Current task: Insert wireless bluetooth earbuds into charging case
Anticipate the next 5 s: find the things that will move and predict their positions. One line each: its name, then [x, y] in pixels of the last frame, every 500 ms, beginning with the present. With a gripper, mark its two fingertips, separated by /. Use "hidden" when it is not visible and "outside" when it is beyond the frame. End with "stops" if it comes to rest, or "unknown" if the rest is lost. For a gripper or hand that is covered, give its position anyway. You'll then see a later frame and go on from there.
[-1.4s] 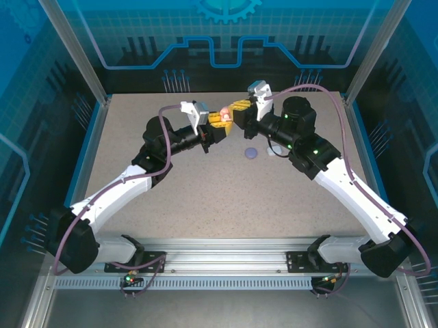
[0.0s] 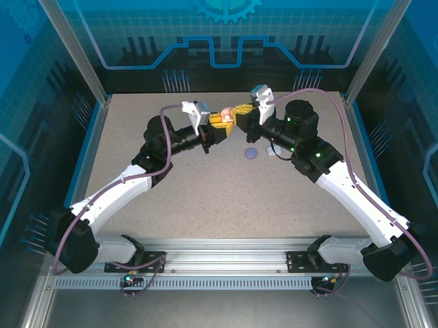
pink round charging case: [228, 115] [229, 115] [230, 115] [231, 115] [232, 115] [231, 115] [231, 115] [232, 116] [233, 118] [237, 125] [239, 129]
pink earbud: [231, 115] [233, 116] [235, 117] [236, 118] [237, 118] hidden [236, 117] [236, 117] [238, 119] [241, 124] hidden
robot's left gripper: [229, 117]/[232, 121] [230, 117]/[233, 121] [231, 117]/[233, 121] [231, 117]/[234, 121] [231, 117]/[234, 121] [231, 117]/[234, 121] [231, 117]/[234, 121] [231, 117]/[234, 121] [232, 120]/[234, 124] [237, 126]/[239, 130] [237, 127]/[240, 131]
robot's right gripper: [238, 106]/[239, 105] [237, 112]/[238, 111] [235, 114]/[244, 107] [248, 108]/[266, 99] [251, 107]/[255, 106] [231, 118]/[233, 117] [237, 115]/[239, 115] [244, 110]/[246, 110] [248, 91]/[250, 91] [232, 104]/[234, 104] [243, 111]/[245, 111]

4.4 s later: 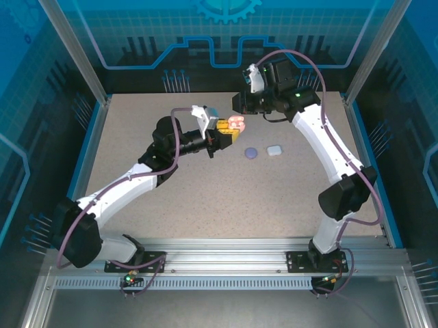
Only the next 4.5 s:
pink round charging case: [237, 124] [239, 128] [237, 138] [234, 154] hidden [224, 160] stops
robot's left gripper: [236, 125]/[238, 129] [237, 126]/[239, 130] [235, 139]/[238, 141] [233, 159]/[236, 160] [225, 161]/[228, 161] [219, 160]/[230, 158] [188, 150]/[208, 147] [161, 130]/[186, 131] [142, 158]/[167, 159] [142, 152]/[165, 152]
robot's right gripper: [234, 102]/[235, 102] [239, 110]/[241, 110] [271, 112]/[282, 117] [279, 146]/[293, 153] [284, 149]/[299, 156] [285, 146]/[303, 155] [289, 141]/[312, 151] [315, 138]/[341, 150] [300, 159]/[325, 163] [287, 153]/[311, 153]

